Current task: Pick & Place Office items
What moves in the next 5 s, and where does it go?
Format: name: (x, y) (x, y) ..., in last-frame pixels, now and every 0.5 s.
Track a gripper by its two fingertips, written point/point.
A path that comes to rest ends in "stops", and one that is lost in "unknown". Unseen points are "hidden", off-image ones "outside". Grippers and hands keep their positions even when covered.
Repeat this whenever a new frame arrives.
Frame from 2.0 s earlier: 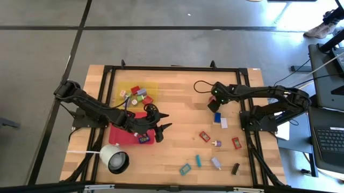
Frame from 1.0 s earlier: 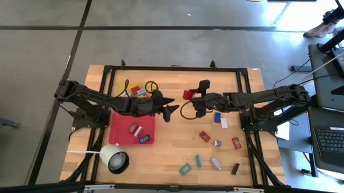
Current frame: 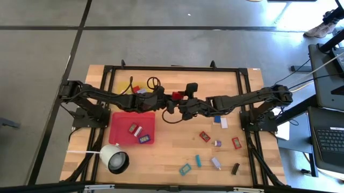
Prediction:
red pencil sharpener: (178, 96) (177, 96) (174, 94) (169, 90) hidden hidden hidden (147, 97) hidden hidden hidden
robot's left gripper: (176, 96)/(181, 100) (177, 97)/(180, 99) (177, 97)/(179, 98) (162, 86)/(166, 88) (145, 90)/(149, 92) (147, 97)/(151, 98) (147, 96)/(150, 98) (147, 92)/(152, 96) (151, 91)/(157, 96) (154, 94)/(159, 100) (154, 94)/(159, 100)
robot's right gripper: (178, 100)/(179, 92) (177, 101)/(178, 93) (177, 102)/(178, 93) (190, 97)/(191, 89) (190, 101)/(192, 93) (190, 101)/(191, 93) (194, 105)/(196, 97) (204, 117)/(207, 109) (217, 121)/(223, 115) (220, 117)/(226, 112) (218, 118)/(225, 116)

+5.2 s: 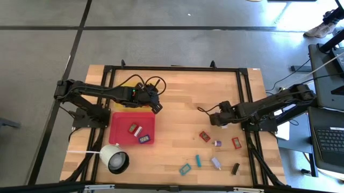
blue eraser: hidden hidden hidden hidden (191, 109) (187, 104) (187, 104) (185, 104) (185, 104) (185, 104) hidden
robot's left gripper: (154, 93)/(159, 99) (154, 92)/(159, 98) (154, 92)/(159, 98) (156, 90)/(161, 96) (167, 101)/(172, 106) (176, 104)/(180, 107) (182, 100)/(185, 103) (182, 101)/(186, 104) (184, 101)/(185, 103) (184, 102)/(185, 103) (178, 105)/(179, 107)
robot's right gripper: (216, 118)/(223, 116) (214, 117)/(221, 116) (212, 118)/(219, 116) (206, 117)/(209, 115) (187, 112)/(189, 107) (185, 106)/(187, 100) (184, 106)/(186, 101) (183, 106)/(185, 101) (183, 106)/(185, 101) (182, 107)/(185, 98) (195, 118)/(198, 108)

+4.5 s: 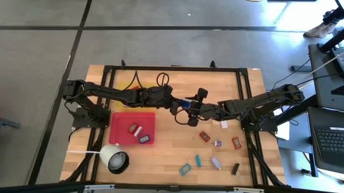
blue eraser: (185, 104) hidden hidden hidden hidden hidden (125, 129) stops
pale lavender eraser: (224, 123) (224, 123) (224, 123) (224, 123) (224, 123) hidden hidden hidden hidden hidden (193, 115)
robot's left gripper: (184, 102)/(185, 103) (178, 105)/(179, 107) (165, 122)/(166, 124) (139, 122)/(141, 123) (127, 127)/(129, 128) (126, 126)/(130, 128) (131, 124)/(136, 127) (147, 116)/(152, 119) (157, 105)/(162, 108) (158, 97)/(165, 100) (175, 108)/(180, 112)
robot's right gripper: (182, 107)/(185, 98) (195, 118)/(198, 108) (200, 120)/(203, 110) (200, 119)/(204, 109) (205, 127)/(209, 118) (210, 128)/(215, 119) (219, 121)/(228, 116) (218, 122)/(226, 119) (218, 121)/(221, 118) (203, 119)/(205, 114) (189, 118)/(190, 113)

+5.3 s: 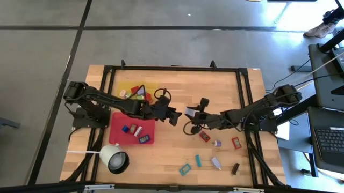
pale lavender eraser: (190, 112) (180, 112) (180, 112) hidden hidden hidden hidden hidden hidden hidden hidden
robot's left gripper: (177, 109)/(182, 113) (176, 109)/(182, 113) (177, 109)/(180, 112) (178, 110)/(180, 112) (171, 107)/(172, 108) (145, 120)/(147, 121) (137, 119)/(139, 120) (135, 121)/(137, 123) (137, 121)/(141, 124) (151, 119)/(156, 124) (155, 120)/(160, 125)
robot's right gripper: (185, 113)/(187, 108) (176, 113)/(177, 108) (175, 112)/(177, 107) (174, 114)/(176, 107) (183, 120)/(187, 110) (189, 118)/(193, 109) (188, 118)/(192, 109) (189, 120)/(193, 112) (191, 126)/(194, 118) (199, 128)/(203, 120) (200, 135)/(206, 128)

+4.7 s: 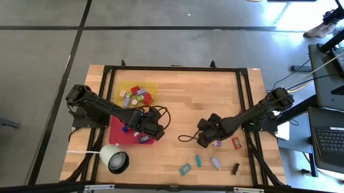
red eraser: hidden hidden hidden hidden hidden (184, 127) (184, 125) (185, 124) (184, 125) (181, 125) (171, 123)
robot's left gripper: (154, 120)/(159, 125) (156, 120)/(160, 125) (156, 120)/(160, 126) (158, 116)/(163, 121) (172, 119)/(176, 125) (179, 125)/(183, 130) (181, 123)/(185, 127) (182, 123)/(184, 124) (182, 124)/(183, 125) (180, 123)/(181, 124) (163, 120)/(165, 122)
robot's right gripper: (200, 133)/(205, 126) (200, 135)/(206, 129) (201, 136)/(206, 130) (201, 135)/(204, 131) (188, 132)/(190, 127) (181, 132)/(182, 126) (182, 127)/(183, 122) (182, 126)/(183, 121) (181, 132)/(182, 123) (186, 136)/(188, 124) (202, 138)/(205, 126)

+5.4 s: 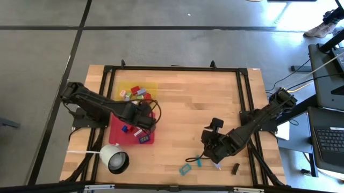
robot's left gripper: (143, 120)/(145, 121) (135, 119)/(137, 120) (138, 118)/(140, 120) (136, 120)/(141, 123) (146, 120)/(151, 123) (169, 120)/(172, 125) (174, 117)/(178, 122) (180, 123)/(183, 128) (183, 125)/(186, 131) (186, 131)/(188, 138) (189, 135)/(192, 143)
robot's right gripper: (202, 140)/(205, 128) (201, 140)/(205, 128) (202, 142)/(206, 130) (214, 149)/(218, 138) (223, 148)/(226, 137) (222, 148)/(224, 137) (215, 149)/(217, 138) (215, 148)/(217, 137) (215, 148)/(216, 139) (209, 144)/(210, 140) (193, 141)/(193, 136)

